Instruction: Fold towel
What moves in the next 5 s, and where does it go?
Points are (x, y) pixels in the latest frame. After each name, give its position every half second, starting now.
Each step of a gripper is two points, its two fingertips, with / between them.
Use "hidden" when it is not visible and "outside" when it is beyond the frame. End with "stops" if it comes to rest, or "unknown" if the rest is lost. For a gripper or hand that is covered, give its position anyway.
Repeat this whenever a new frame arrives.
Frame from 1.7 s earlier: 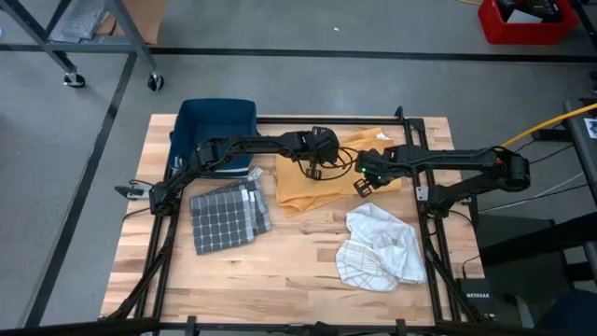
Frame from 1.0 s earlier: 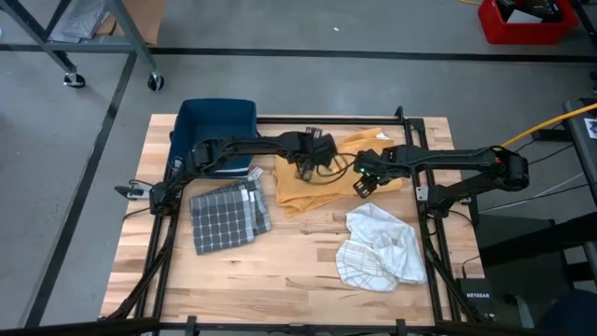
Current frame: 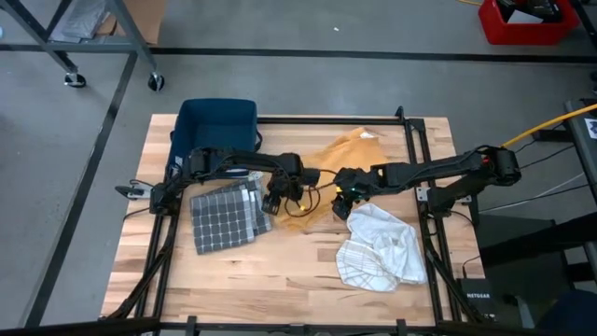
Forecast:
orange towel: (334, 177) (336, 187) (338, 193) (338, 193) (338, 193) (338, 193) (339, 193) (339, 193) (338, 194) stops
robot's left gripper: (272, 195)/(269, 203) (292, 229)/(285, 236) (297, 220)/(289, 227) (284, 216)/(277, 224) (287, 222)/(281, 231) (305, 239)/(299, 248) (314, 240)/(308, 250) (297, 225)/(291, 234) (293, 207)/(290, 215) (292, 209)/(290, 212) (291, 207)/(290, 209)
robot's right gripper: (332, 202)/(338, 193) (334, 216)/(338, 207) (331, 220)/(336, 212) (332, 238)/(337, 229) (326, 247)/(331, 238) (328, 251)/(333, 241) (328, 252)/(333, 242) (322, 245)/(331, 243) (312, 248)/(322, 249) (314, 245)/(316, 245) (309, 254)/(309, 254)

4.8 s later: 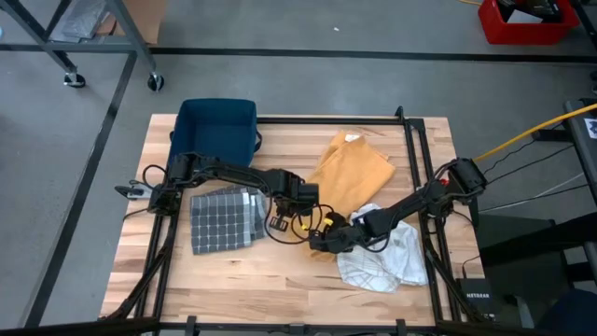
orange towel: (338, 195) (334, 202) (331, 208) stops
robot's left gripper: (291, 208)/(290, 210) (288, 207)/(287, 209) (287, 208)/(286, 209) (286, 207)/(285, 209) (300, 199)/(299, 201) (317, 156)/(317, 157) (328, 149)/(331, 154) (335, 153)/(337, 157) (334, 159)/(335, 160) (333, 159)/(333, 160) (330, 155)/(333, 160)
robot's right gripper: (312, 247)/(312, 247) (325, 264)/(325, 264) (342, 268)/(343, 268) (337, 272)/(339, 272) (333, 276)/(344, 273) (327, 277)/(339, 275) stops

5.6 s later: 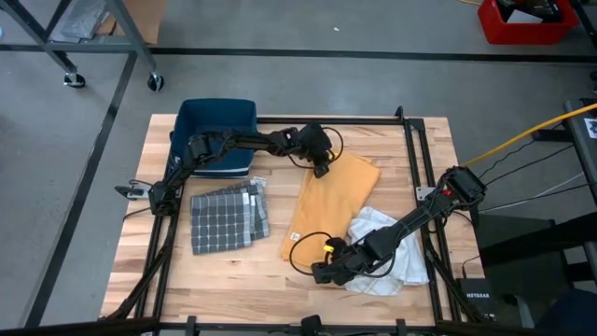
orange towel: (329, 208) (326, 208) (318, 207) (310, 206) stops
gray checked towel: (229, 217) (229, 217) (229, 217) (229, 217) (229, 217) (229, 217) (227, 219) (218, 225) stops
robot's left gripper: (330, 157)/(331, 161) (325, 161)/(325, 161) (315, 161)/(315, 162) (295, 159)/(295, 160) (294, 158)/(295, 164) (296, 158)/(296, 161) (270, 190)/(270, 193) (258, 224)/(255, 226) (272, 218)/(266, 223) (270, 223)/(262, 232) (270, 241)/(261, 248)
robot's right gripper: (316, 279)/(328, 277) (312, 276)/(323, 273) (313, 277)/(324, 275) (311, 273)/(320, 265) (324, 269)/(334, 263) (330, 261)/(340, 253) (326, 267)/(334, 257) (330, 271)/(332, 256) (327, 270)/(330, 255) (327, 276)/(327, 260) (334, 273)/(332, 258)

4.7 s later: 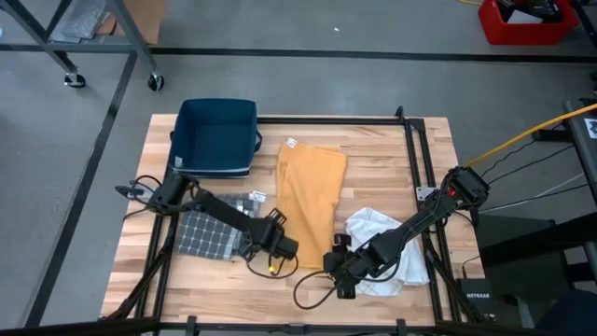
orange towel: (309, 205) (310, 205) (308, 205) (308, 205) (308, 206) (309, 206) (310, 206) (314, 209) (320, 212) (322, 206) (324, 196)
robot's left gripper: (266, 230)/(258, 239) (276, 243)/(268, 251) (282, 251)/(274, 259) (288, 256)/(280, 264) (290, 260)/(282, 268) (291, 256)/(283, 263) (291, 254)/(284, 263) (287, 258)/(286, 258) (287, 256)/(287, 256) (281, 247)/(281, 247) (291, 212)/(291, 212)
robot's right gripper: (328, 277)/(327, 262) (336, 271)/(334, 256) (334, 271)/(332, 256) (337, 274)/(333, 259) (336, 275)/(331, 261) (335, 272)/(330, 258) (330, 276)/(328, 267) (325, 276)/(325, 275) (318, 288)/(318, 287) (320, 271)/(320, 271) (335, 236)/(335, 236)

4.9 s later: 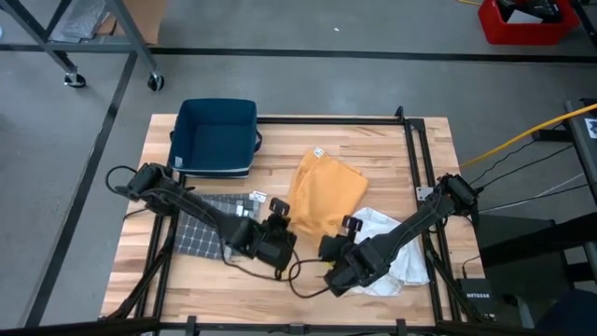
orange towel: (323, 199) (329, 185) (337, 171) (343, 162) (346, 159) stops
robot's left gripper: (290, 218)/(290, 219) (301, 189)/(301, 189) (308, 162)/(308, 162) (315, 152)/(315, 152) (321, 146)/(321, 146) (331, 142)/(331, 142) (335, 137)/(335, 137) (327, 131)/(329, 139) (323, 134)/(326, 143) (316, 135)/(317, 141) (330, 160)/(330, 165)
robot's right gripper: (331, 242)/(331, 242) (346, 212)/(346, 212) (346, 181)/(346, 180) (351, 170)/(351, 170) (360, 160)/(360, 160) (369, 153)/(369, 153) (374, 150)/(375, 149) (375, 151)/(379, 145) (371, 154)/(383, 142) (369, 154)/(380, 143) (359, 165)/(372, 156)

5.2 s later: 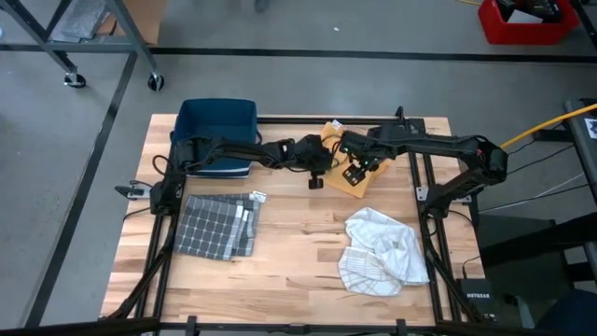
orange towel: (351, 159) (341, 171) (333, 182) (335, 185) (335, 185) (335, 185) (334, 185) (334, 185) (331, 187) (321, 195) (312, 203)
robot's left gripper: (331, 163)/(331, 168) (304, 190)/(304, 192) (303, 203)/(302, 207) (306, 202)/(304, 210) (308, 199)/(306, 206) (290, 202)/(287, 210) (305, 209)/(301, 217) (301, 207)/(294, 218) (299, 205)/(298, 207) (282, 208)/(282, 209) (283, 204)/(282, 204)
robot's right gripper: (356, 174)/(368, 164) (344, 193)/(355, 182) (339, 222)/(345, 207) (341, 227)/(346, 212) (341, 224)/(343, 216) (341, 222)/(342, 219) (341, 222)/(342, 219) (341, 222)/(342, 220) (342, 224)/(342, 222) (329, 232)/(329, 231) (331, 225)/(332, 223)

